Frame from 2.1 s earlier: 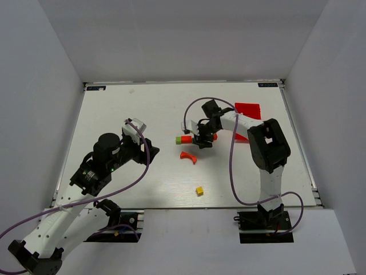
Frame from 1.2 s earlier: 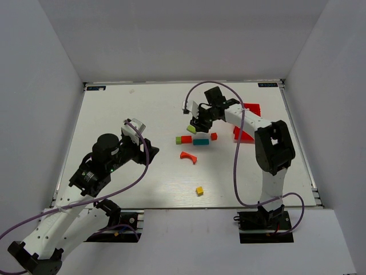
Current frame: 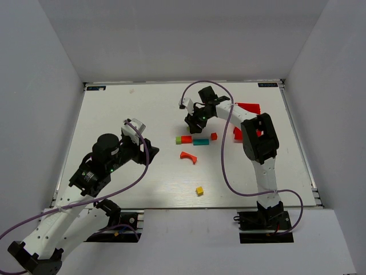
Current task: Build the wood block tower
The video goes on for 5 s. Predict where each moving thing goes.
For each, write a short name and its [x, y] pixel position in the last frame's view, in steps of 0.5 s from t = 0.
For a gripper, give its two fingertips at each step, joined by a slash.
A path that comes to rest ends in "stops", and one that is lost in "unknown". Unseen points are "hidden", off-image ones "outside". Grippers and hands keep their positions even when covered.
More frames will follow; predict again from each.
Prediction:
green rectangular block: [192, 129] [192, 129] [193, 130] [195, 131] [197, 133] [199, 135] [198, 141] stops
robot's right gripper: [191, 133]/[193, 125] [191, 132]/[194, 125] [192, 131]/[193, 128] [196, 129]/[197, 125] [200, 129]/[200, 125] [199, 139]/[199, 135] [199, 143]/[199, 139] [199, 143]/[199, 139] [199, 147]/[199, 135] [199, 148]/[199, 136] [198, 143]/[197, 138]

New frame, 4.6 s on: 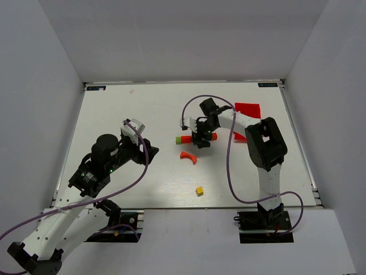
robot's right gripper: [199, 148]/[198, 136] [197, 143]/[197, 138] [197, 143]/[197, 139] [196, 143]/[196, 139] [196, 143]/[195, 138] [195, 144]/[195, 138] [195, 144]/[195, 137] [195, 146]/[194, 136] [195, 146]/[194, 136] [195, 145]/[194, 131] [201, 122]/[205, 109]

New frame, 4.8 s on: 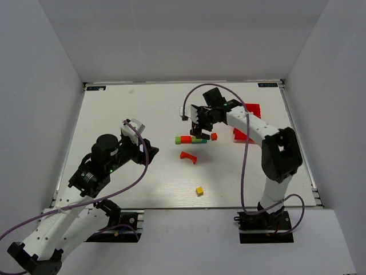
robot's right gripper: [197, 137]/[197, 121] [208, 125]/[209, 123] [210, 131]/[216, 127] [210, 133]/[217, 128] [212, 136]/[217, 132] [213, 135]/[216, 133] [203, 131]/[205, 127] [193, 134]/[194, 129] [191, 136]/[191, 131] stops

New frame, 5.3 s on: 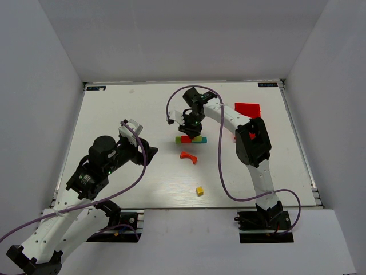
robot's left gripper: [144, 140]/[157, 148] [144, 140]/[157, 148] [144, 139]/[157, 148] [144, 139]/[157, 148] [144, 139]/[157, 148] [144, 140]/[157, 148] [145, 140]/[156, 147] [145, 140]/[156, 147] [144, 140]/[155, 147] [147, 143]/[153, 146] [151, 143]/[159, 147]
robot's right gripper: [191, 139]/[190, 134] [191, 139]/[190, 135] [190, 139]/[190, 135] [191, 141]/[190, 133] [190, 143]/[189, 128] [195, 140]/[196, 123] [193, 160]/[193, 154] [189, 161]/[190, 154] [189, 159]/[190, 152] [187, 159]/[187, 159] [184, 150]/[184, 149]

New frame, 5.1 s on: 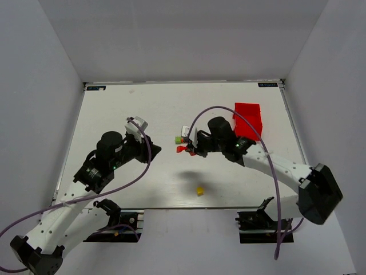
red arch block: [186, 150] [189, 142] [188, 142] [188, 141] [188, 141] [186, 136] [183, 130] [180, 126] [179, 130] stops
robot's left gripper: [153, 143]/[161, 148] [169, 139]/[179, 143] [175, 139]/[184, 142] [180, 140]/[185, 142] [183, 141]/[186, 142] [182, 131]/[185, 132] [179, 123]/[184, 124] [177, 123]/[182, 124] [178, 129]/[183, 130] stops
robot's right gripper: [185, 149]/[185, 148] [189, 142]/[190, 141] [188, 141]/[188, 140] [188, 142]/[188, 141] [188, 142]/[189, 140] [186, 149]/[191, 133] [200, 140]/[200, 138] [207, 138]/[207, 138] [208, 140]/[208, 140] stops

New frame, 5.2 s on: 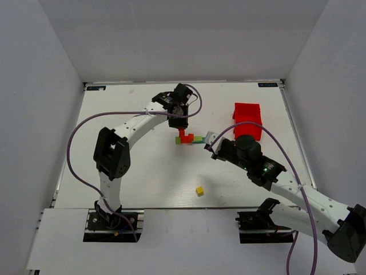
robot's left gripper: [179, 127]/[184, 128] [178, 129]/[183, 129] [178, 130]/[183, 130] [178, 130]/[183, 130] [178, 130]/[183, 130] [178, 130]/[184, 130] [179, 130]/[184, 130] [179, 130]/[184, 130] [176, 132]/[185, 132] [173, 132]/[189, 132] [165, 118]/[176, 119]
robot's right gripper: [209, 142]/[209, 142] [209, 142]/[209, 142] [209, 142]/[209, 142] [209, 142]/[209, 142] [209, 143]/[209, 143] [209, 144]/[209, 144] [209, 143]/[209, 143] [209, 143]/[209, 143] [209, 143]/[209, 143] [209, 143]/[209, 143] [209, 150]/[209, 149]

